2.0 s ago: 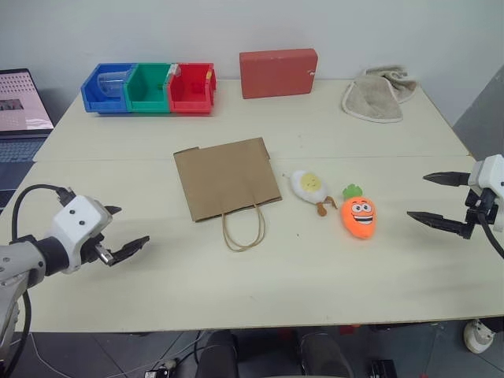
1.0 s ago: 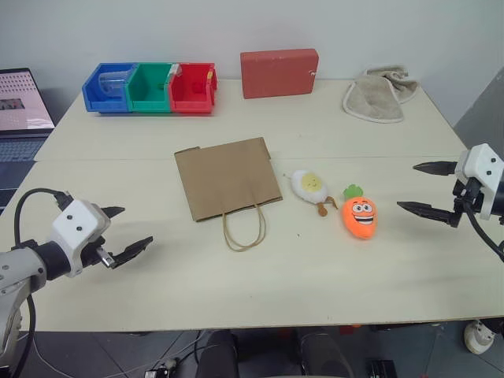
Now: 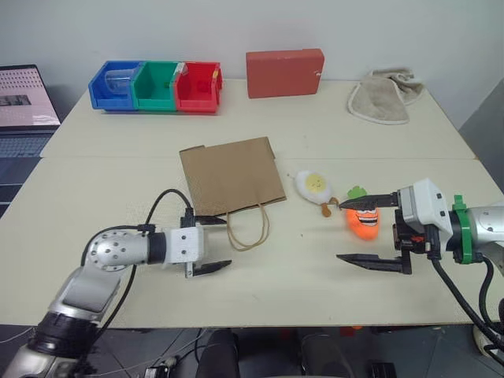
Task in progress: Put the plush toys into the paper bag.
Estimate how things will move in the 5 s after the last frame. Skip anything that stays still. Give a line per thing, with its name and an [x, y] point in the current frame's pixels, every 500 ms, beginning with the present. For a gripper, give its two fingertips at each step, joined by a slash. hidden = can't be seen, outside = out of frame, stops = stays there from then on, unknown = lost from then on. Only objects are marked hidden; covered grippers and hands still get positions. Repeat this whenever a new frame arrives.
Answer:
brown paper bag: [230, 182] [230, 182] [235, 185] [238, 183] [238, 176] [234, 172] [228, 165] [225, 166] [231, 172] stops
left gripper: [227, 222]/[232, 261] [238, 226]/[239, 254] [247, 237]/[248, 247] [252, 212]/[253, 216] [245, 160]/[246, 163] [226, 117]/[228, 120] [206, 65]/[207, 69] [209, 86]/[211, 89] [231, 143]/[232, 147] [236, 154]/[238, 157] [234, 152]/[235, 155]
right gripper: [339, 206]/[336, 256] [335, 210]/[334, 259] [336, 210]/[335, 260] [320, 206]/[316, 242] [285, 207]/[281, 221] [264, 201]/[261, 210] [247, 196]/[243, 201] [248, 191]/[245, 195] [249, 183]/[248, 187] [314, 182]/[303, 216] [316, 187]/[313, 194]

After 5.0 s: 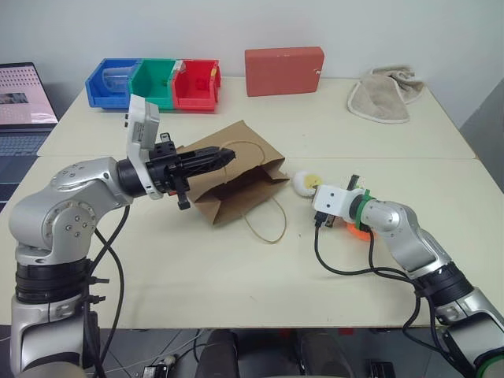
fried egg plush toy: [313, 188] [325, 191] [259, 184] [239, 191] [239, 191] [233, 199] [234, 199] [233, 199] [233, 198] [234, 200] [230, 203]
orange carrot plush toy: [362, 214] [362, 214] [362, 214] [362, 214] [362, 214] [362, 214] [363, 210] [316, 195] [270, 179] [248, 181] [244, 183]
left gripper: [234, 152]/[235, 155] [233, 146]/[235, 150] [240, 146]/[242, 150] [247, 147]/[248, 150] [247, 148]/[248, 151] [244, 150]/[246, 154] [244, 150]/[246, 154] [242, 146]/[244, 150] [240, 143]/[242, 146] [241, 140]/[243, 143] [239, 138]/[240, 141]
right gripper: [316, 187]/[313, 194] [333, 187]/[333, 194] [267, 181]/[266, 188] [239, 176]/[229, 190] [287, 180]/[285, 215] [361, 208]/[358, 237] [366, 209]/[366, 220] [317, 195]/[317, 204] [268, 181]/[267, 189] [259, 165]/[251, 193] [301, 187]/[287, 223]

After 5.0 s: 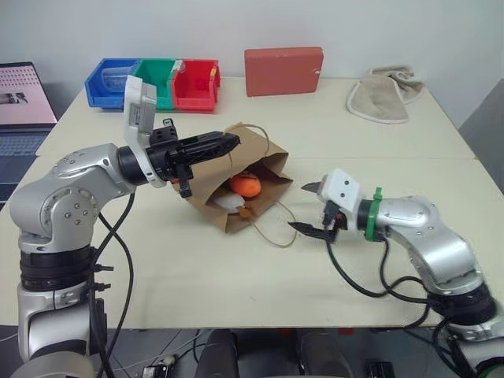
brown paper bag: [235, 178] [236, 177] [241, 174] [272, 165] [277, 161] [280, 159] [280, 158] [282, 161] [287, 165] stops
fried egg plush toy: [230, 203] [232, 203] [239, 195] hidden hidden hidden hidden hidden [272, 172] hidden hidden
orange carrot plush toy: [244, 183] [245, 183] [251, 176] [274, 159] [276, 155] [278, 154] [277, 154] [278, 156] [289, 161] [288, 157] hidden
left gripper: [239, 138]/[240, 141] [237, 136]/[239, 139] [233, 123]/[235, 126] [253, 108]/[254, 112] [249, 104]/[256, 111] [216, 126]/[231, 147] [220, 140]/[240, 162] [229, 151]/[246, 174] [239, 158]/[257, 184] [248, 156]/[261, 172] [255, 159]/[258, 161]
right gripper: [301, 187]/[287, 223] [291, 209]/[280, 224] [302, 200]/[302, 203] [317, 157]/[317, 160] [322, 134]/[318, 137] [361, 128]/[344, 149] [345, 167]/[335, 203] [337, 182]/[330, 220] [331, 180]/[324, 218] [329, 170]/[318, 210] [332, 176]/[319, 217]

